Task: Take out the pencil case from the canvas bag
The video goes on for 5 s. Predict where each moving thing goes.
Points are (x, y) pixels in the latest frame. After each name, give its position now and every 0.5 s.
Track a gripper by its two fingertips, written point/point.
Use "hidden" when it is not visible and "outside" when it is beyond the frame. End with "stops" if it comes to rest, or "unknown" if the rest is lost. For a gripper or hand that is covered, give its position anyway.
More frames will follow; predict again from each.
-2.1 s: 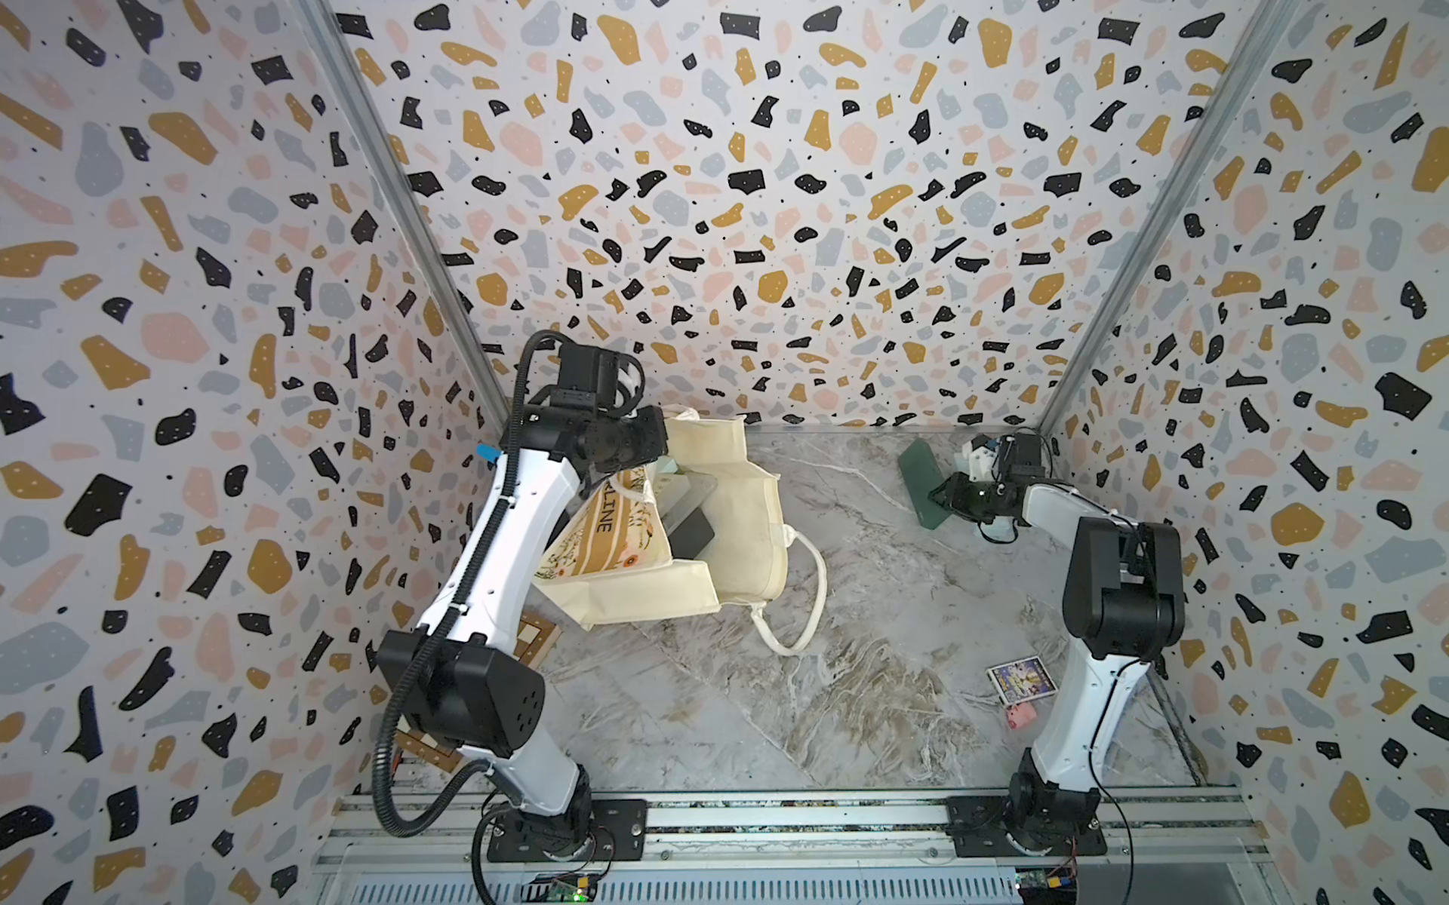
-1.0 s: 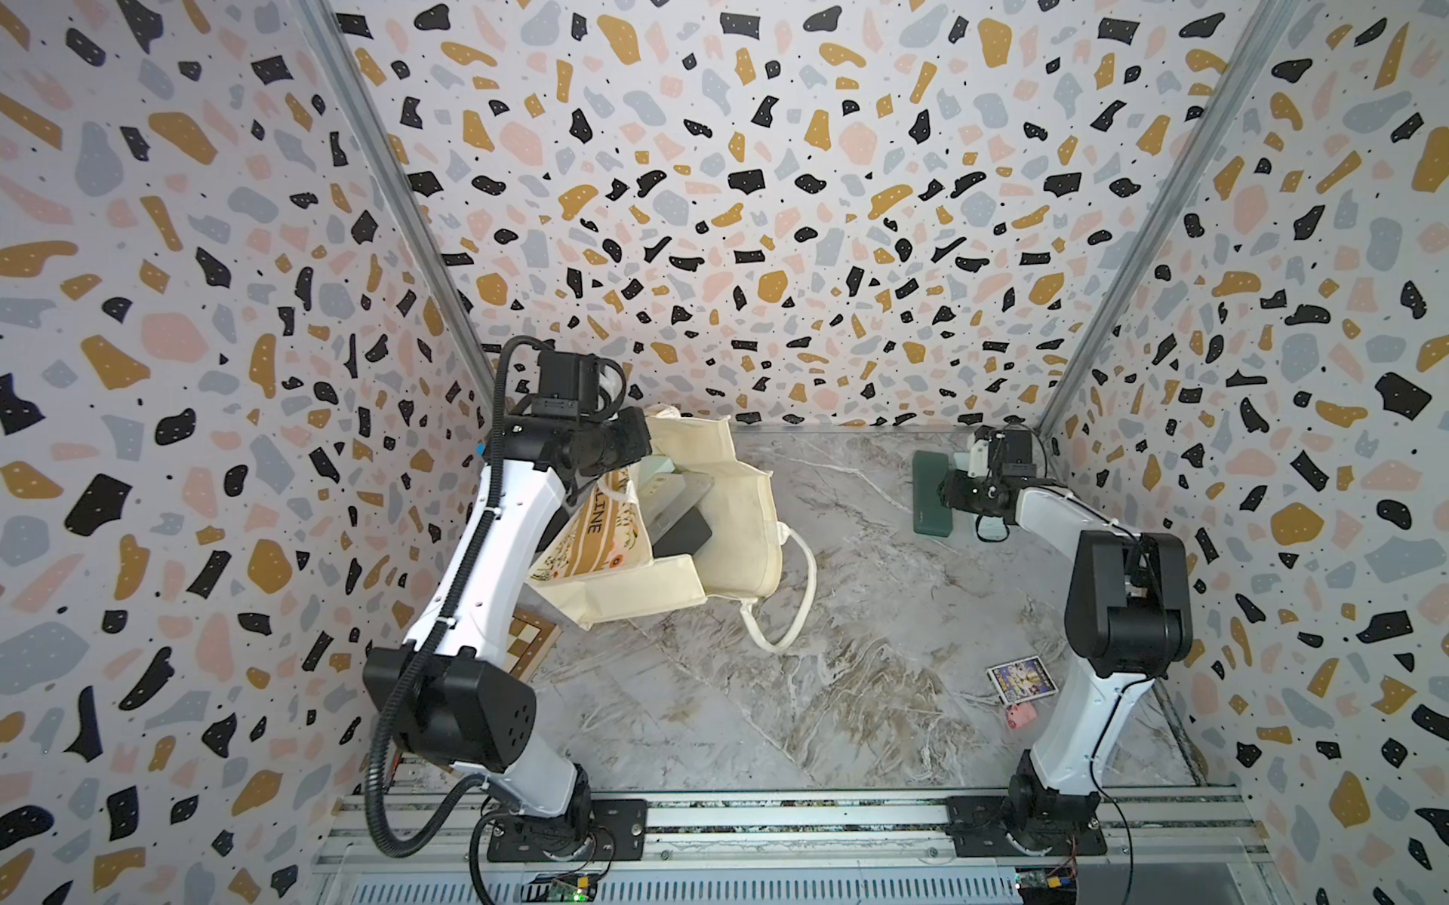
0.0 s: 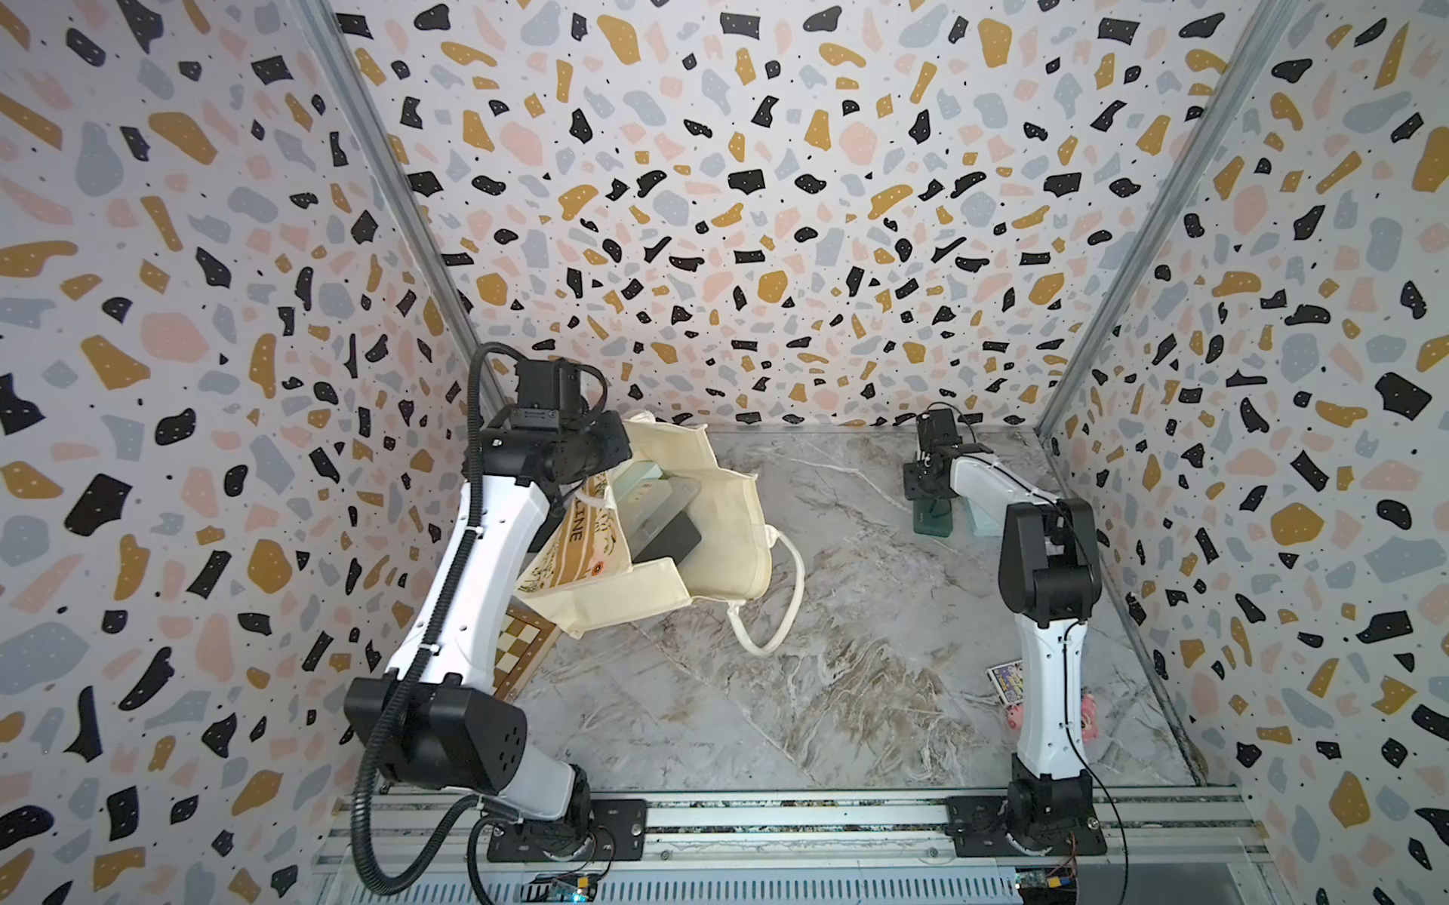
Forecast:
cream canvas bag: (652, 536) (652, 536) (652, 536) (653, 536) (664, 536) (687, 537) (694, 543) stops
black pencil case: (661, 543) (661, 543) (661, 543) (663, 543) (676, 542) (702, 549) (714, 554) (727, 560) stops
translucent pencil case: (657, 511) (657, 511) (657, 511) (658, 511) (672, 510) (701, 515) (711, 519) (720, 524) stops
left gripper: (632, 437)/(632, 446) (632, 437)/(632, 446) (632, 437)/(632, 446) (635, 436)/(635, 445) (658, 437)/(658, 446) (700, 447)/(700, 456) (714, 451)/(714, 460) (728, 456)/(728, 465) stops
right gripper: (912, 491)/(926, 495) (916, 494)/(928, 499) (919, 497)/(929, 502) (923, 494)/(932, 499) (913, 478)/(925, 490) (841, 513)/(857, 544) (789, 531)/(805, 560) (737, 548)/(753, 576) (723, 554)/(737, 577) stops

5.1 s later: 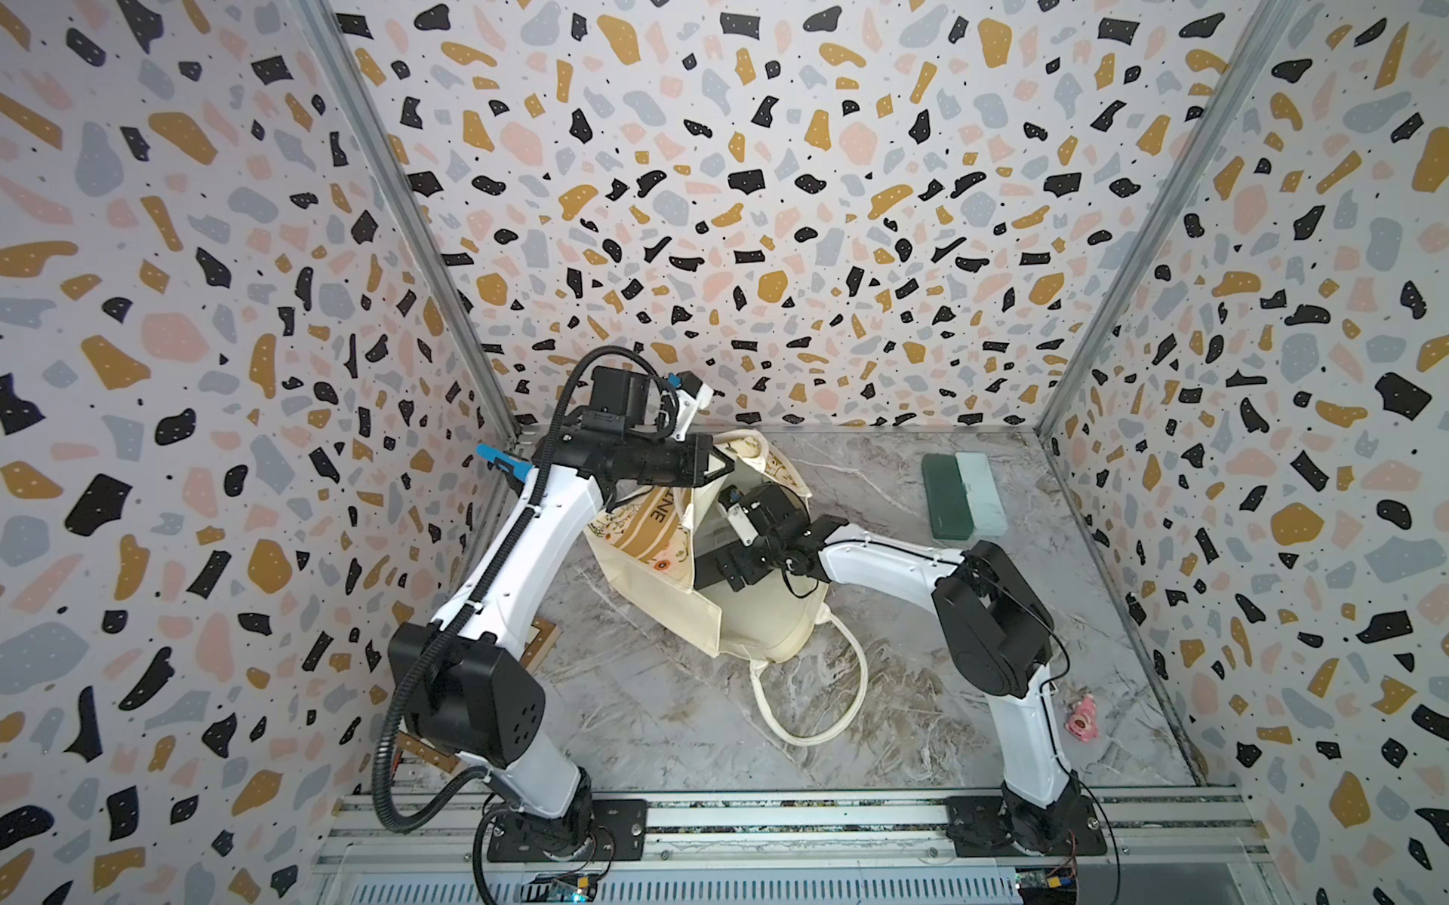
black pencil case: (727, 561) (718, 575) (713, 584) (714, 585) (715, 587) (716, 588) (715, 587) (714, 585) (722, 579) (743, 568) (777, 551)
translucent pencil case: (722, 523) (722, 527) (722, 527) (722, 527) (722, 527) (722, 527) (721, 526) (721, 525) (715, 524) (701, 520) (690, 516)
left gripper: (731, 457)/(731, 466) (731, 462)/(731, 471) (731, 462)/(731, 471) (731, 462)/(731, 471) (731, 462)/(731, 471) (731, 462)/(731, 471) (730, 461)/(730, 470) (730, 460)/(730, 469) (722, 457)/(722, 466) (705, 451)/(705, 460) (692, 445)/(692, 454)
right gripper: (720, 559)/(731, 584) (720, 575)/(718, 595) (729, 584)/(727, 602) (729, 581)/(725, 600) (729, 579)/(724, 597) (729, 577)/(722, 595) (731, 577)/(724, 595) (732, 577)/(726, 595) (743, 576)/(736, 594) (768, 572)/(760, 590) (801, 559)/(793, 577)

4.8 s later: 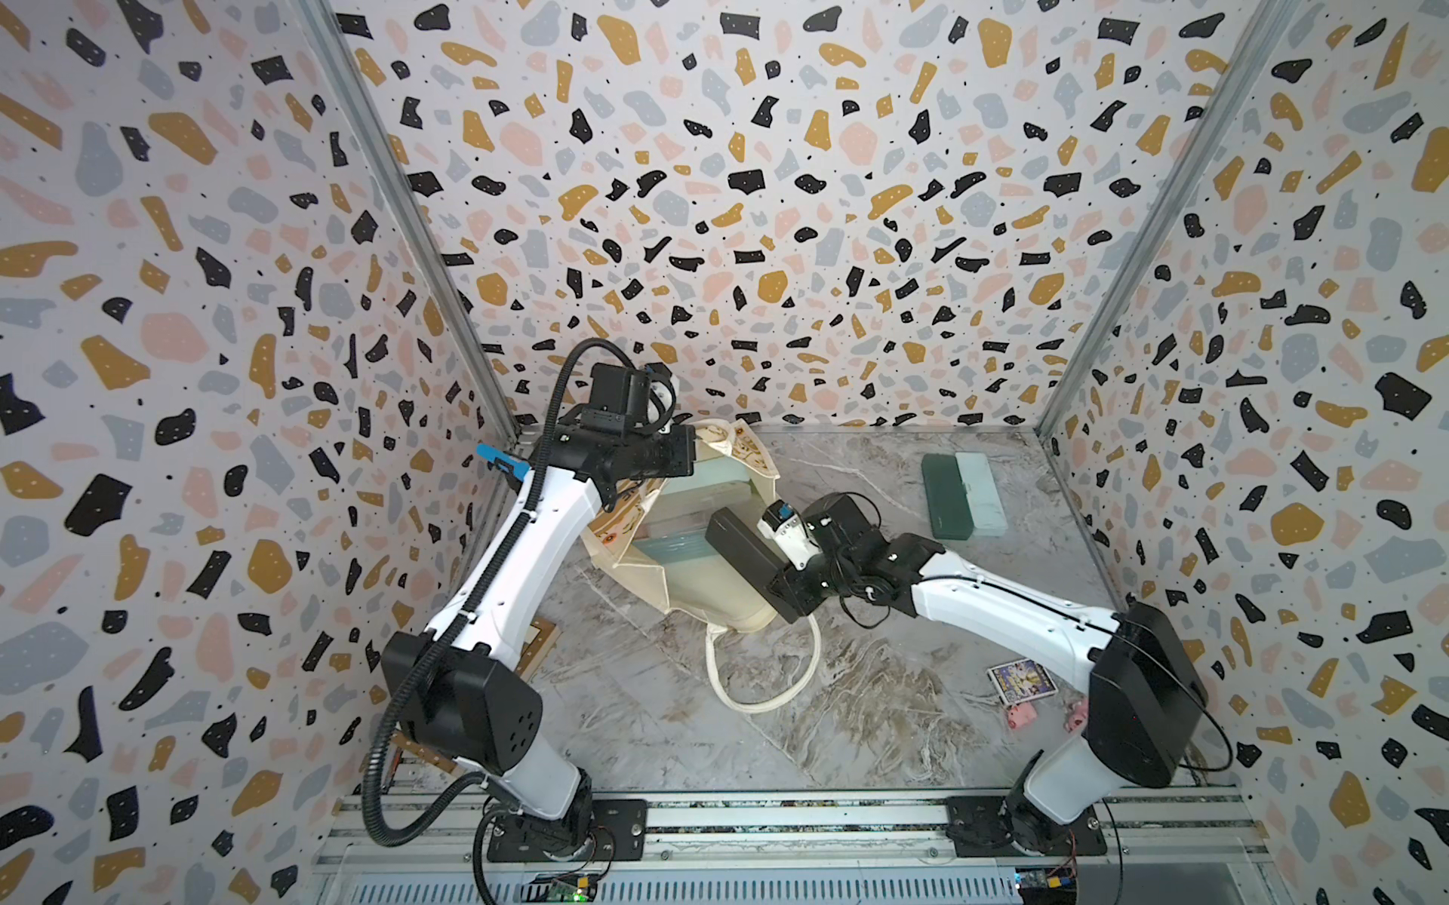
cream canvas bag: (686, 532) (679, 528) (673, 524) (670, 523) (670, 523) (666, 523) (652, 531) stops
black pencil case: (756, 561) (809, 535) (862, 508) (886, 492) (888, 490) (889, 495) (890, 498) (893, 498) (897, 498) (902, 498) (910, 498)
translucent pencil case: (693, 518) (685, 513) (678, 509) (675, 507) (675, 507) (671, 505) (656, 513) stops
left gripper: (695, 448)/(695, 457) (687, 440)/(687, 449) (678, 433)/(678, 442) (673, 431)/(673, 440) (674, 432)/(674, 441) (666, 435)/(666, 444) (649, 441)/(649, 450) stops
right gripper: (783, 570)/(774, 588) (829, 543)/(821, 559) (874, 515)/(869, 530) (892, 496)/(889, 509) (893, 491)/(891, 502) (897, 484)/(895, 497) (869, 489)/(876, 496) (854, 495)/(867, 498) (862, 495)/(875, 498) (871, 495)/(882, 498) (881, 500)/(892, 502)

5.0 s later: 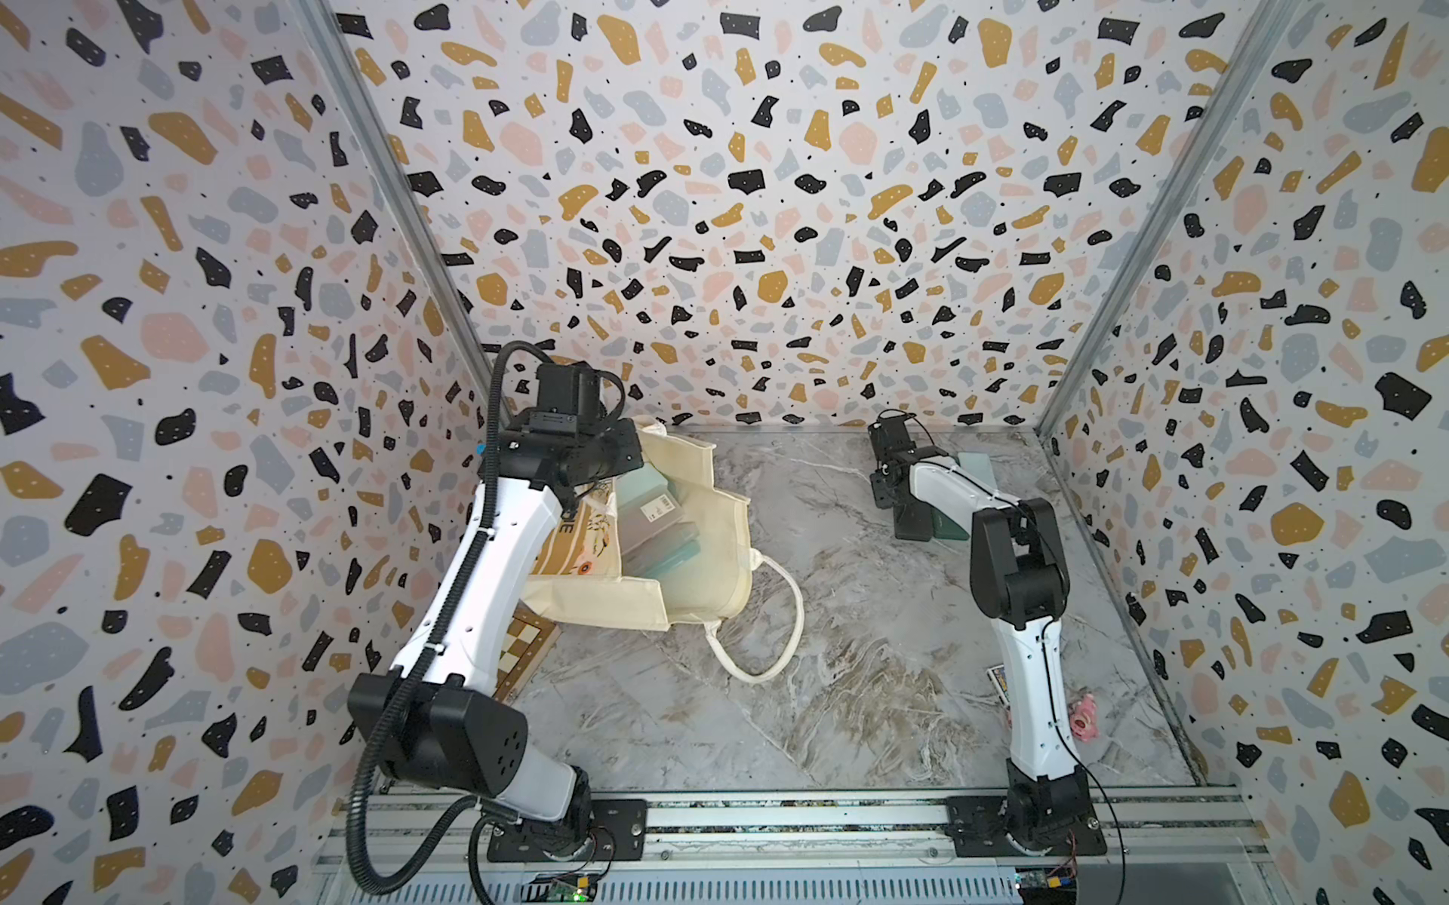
cream canvas bag: (645, 536) (650, 538) (679, 538) (699, 543) stops
translucent pencil case: (648, 518) (652, 518) (689, 515) (715, 519) (722, 523) stops
left gripper: (641, 443)/(641, 452) (648, 443)/(648, 452) (691, 448)/(691, 457) (718, 453)/(718, 462) (724, 455)/(724, 464) stops
right gripper: (881, 500)/(892, 502) (883, 500)/(894, 502) (870, 492)/(881, 514) (821, 536)/(845, 574) (767, 600)/(798, 635) (737, 613)/(766, 641) (716, 598)/(741, 624) (695, 582)/(716, 607) (693, 576)/(713, 602) (697, 571)/(717, 598) (706, 562)/(723, 587)

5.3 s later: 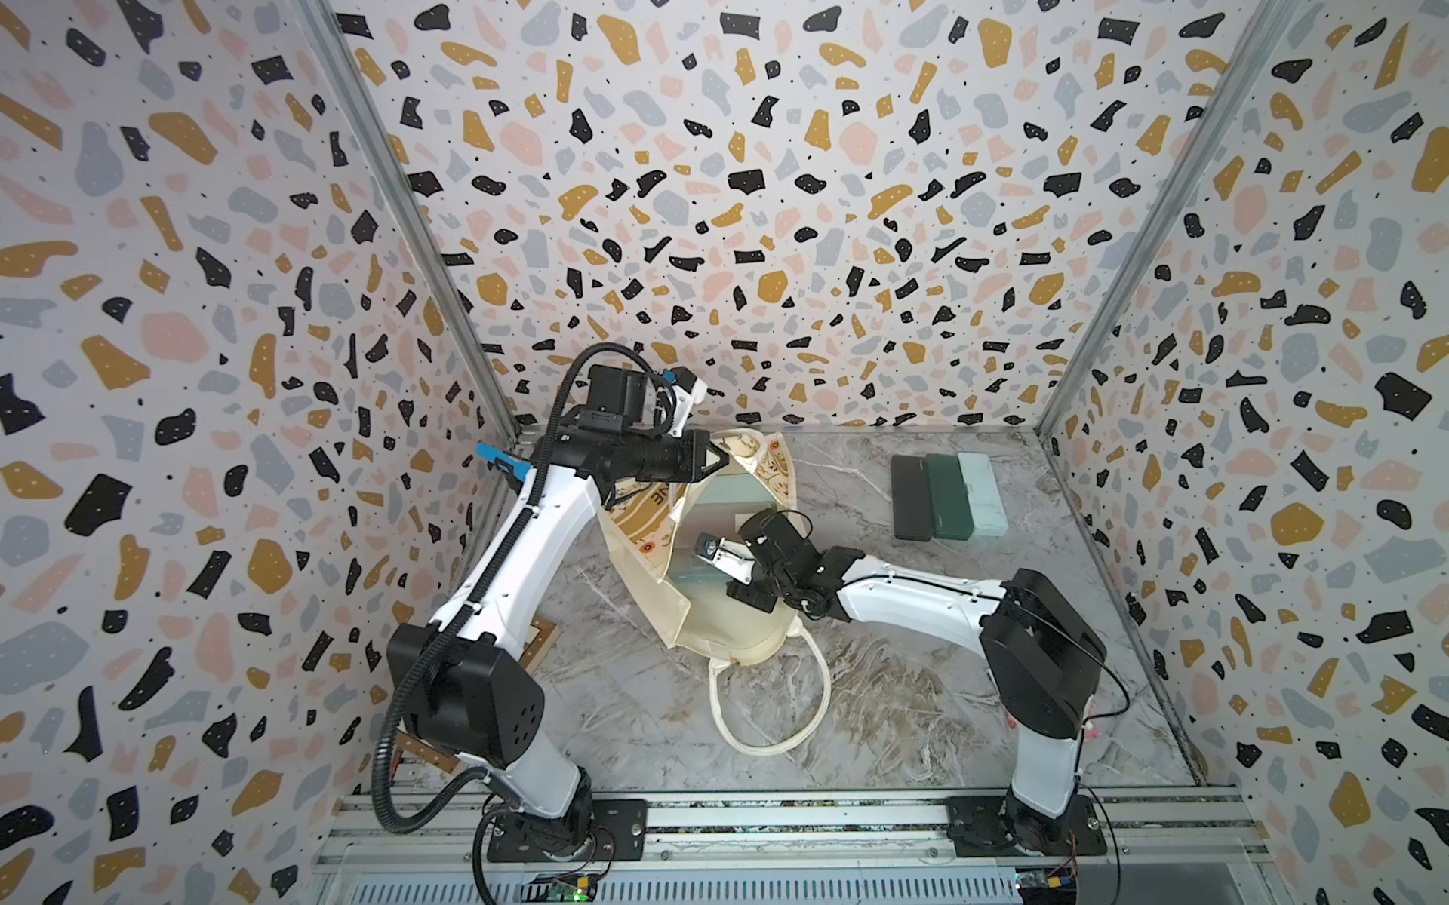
cream canvas bag: (704, 548) (703, 549) (702, 550) (701, 550) (700, 548) (700, 544) (695, 540) (675, 534) (667, 528) stops
translucent pencil case: (724, 527) (723, 529) (721, 529) (718, 529) (714, 531) (710, 534) (709, 533) (734, 512) (794, 468) (825, 468) (856, 468)
left gripper: (729, 455)/(729, 464) (728, 453)/(728, 462) (727, 452)/(727, 462) (727, 452)/(727, 462) (724, 451)/(724, 460) (717, 448)/(717, 457) (705, 444)/(705, 453) (678, 438)/(678, 447) (665, 435)/(665, 444) stops
right gripper: (711, 557)/(727, 581) (692, 552)/(708, 579) (681, 547)/(698, 574) (681, 541)/(698, 568) (684, 541)/(700, 566) (697, 546)/(711, 567) (710, 548)/(723, 566) (739, 530)/(746, 549) (801, 493)/(792, 506) (833, 480)/(826, 492) (865, 466)/(860, 478)

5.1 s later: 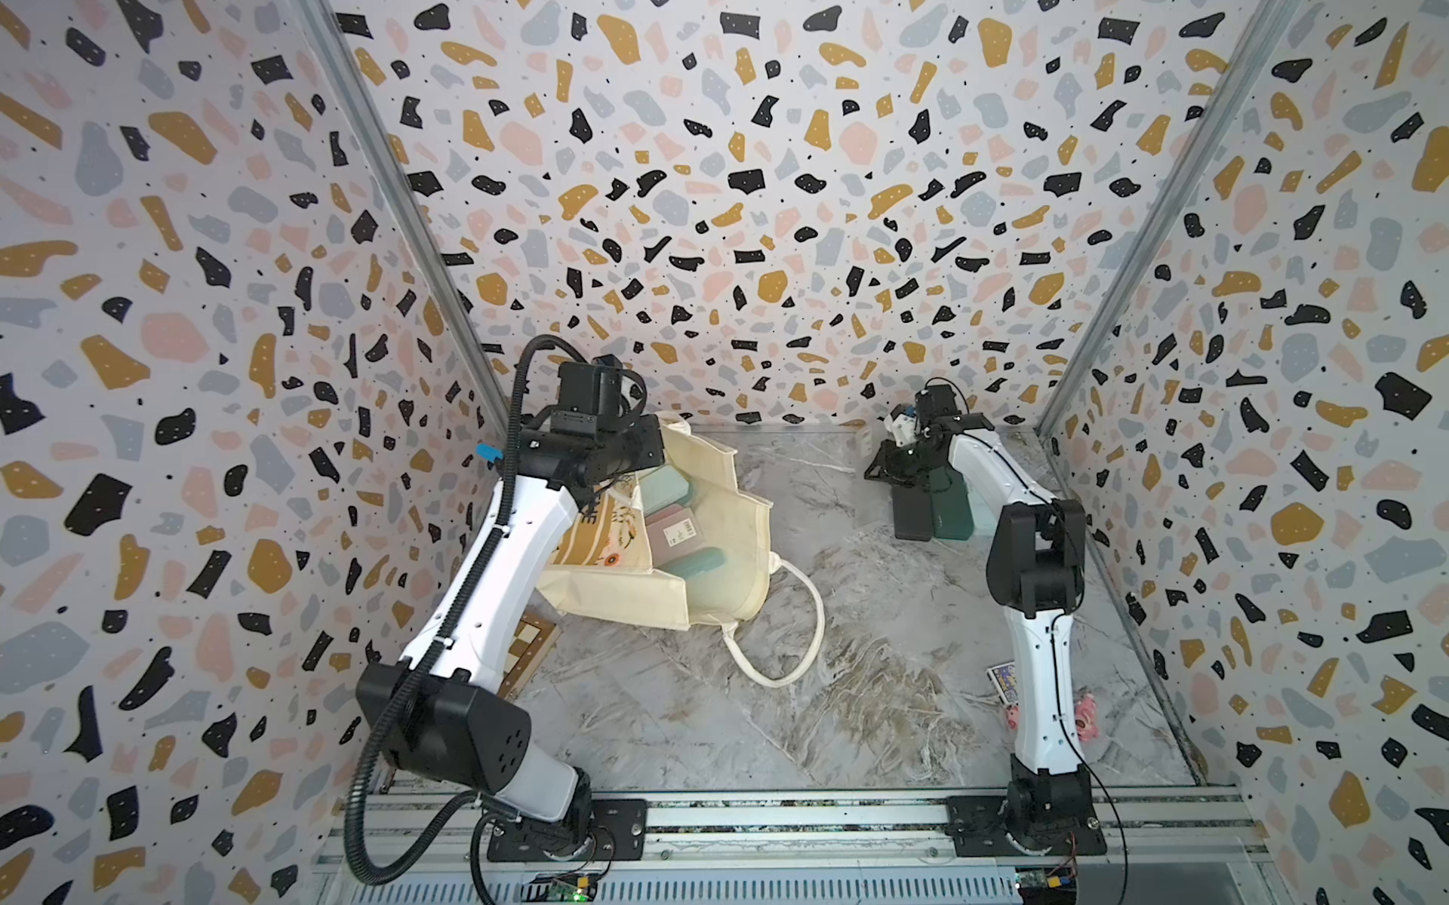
cream canvas bag: (659, 534) (659, 534) (655, 535) (647, 537) (643, 538) (643, 538) (643, 538) (660, 537) (688, 534) (696, 541) (704, 548)
translucent pencil case: (863, 468) (864, 485) (866, 492) (866, 494) (867, 495) (871, 495) stops
left gripper: (663, 439)/(663, 448) (662, 439)/(662, 448) (653, 440)/(653, 449) (640, 442)/(640, 451) (632, 443)/(632, 452) (632, 443)/(632, 452) (632, 443)/(632, 452) (657, 443)/(657, 452) (700, 443)/(700, 452) (713, 447)/(713, 456) (727, 450)/(727, 459)
right gripper: (872, 464)/(867, 475) (870, 470)/(864, 482) (860, 477)/(859, 486) (843, 484)/(853, 489) (835, 490)/(850, 492) (842, 491)/(855, 493) (849, 492)/(862, 495) (846, 502)/(863, 519) (838, 516)/(860, 559) (770, 555)/(791, 589) (702, 595)/(722, 620)

